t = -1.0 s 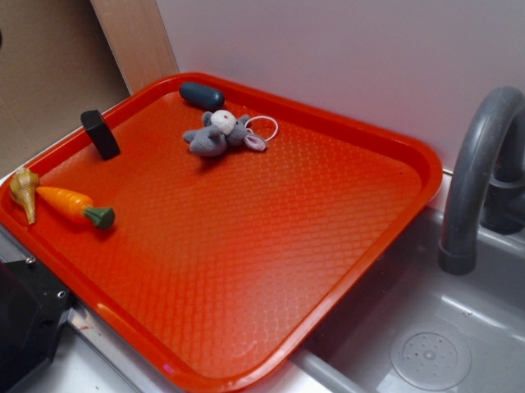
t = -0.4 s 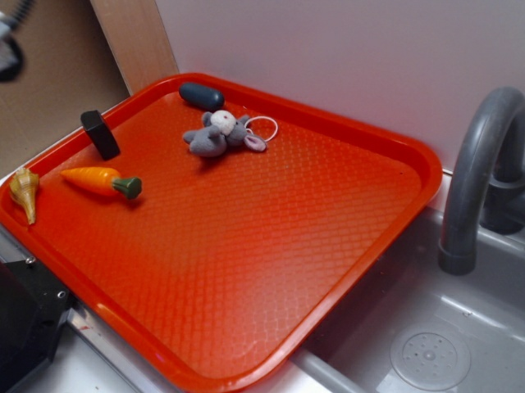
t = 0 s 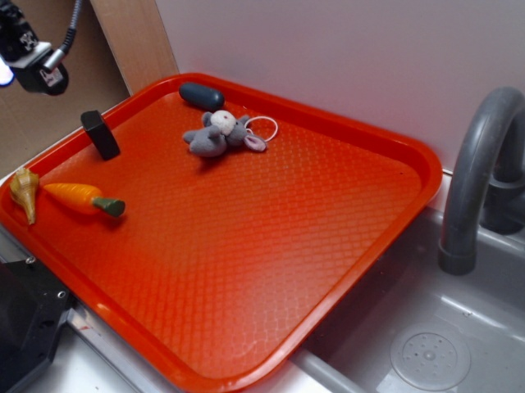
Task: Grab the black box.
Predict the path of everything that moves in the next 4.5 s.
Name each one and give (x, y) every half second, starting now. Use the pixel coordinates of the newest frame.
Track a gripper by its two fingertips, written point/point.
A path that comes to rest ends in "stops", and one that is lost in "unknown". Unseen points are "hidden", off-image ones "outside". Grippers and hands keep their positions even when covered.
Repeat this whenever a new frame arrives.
black box: (100, 135) (100, 135) (100, 135) (100, 135) (100, 135) (100, 135) (100, 135) (104, 120) (100, 52) hidden
orange toy carrot: (84, 199) (96, 190) (97, 188) (87, 198) (101, 187) (92, 194) (95, 192) (96, 191) (91, 194) (89, 194)
robot's right gripper: (0, 81)/(45, 86) (11, 112)/(64, 89) (21, 116)/(74, 99) (11, 136)/(61, 116) (42, 121)/(94, 100) (63, 112)/(115, 94) (72, 147)/(123, 137) (94, 145)/(126, 139) (111, 63)/(140, 64) outside

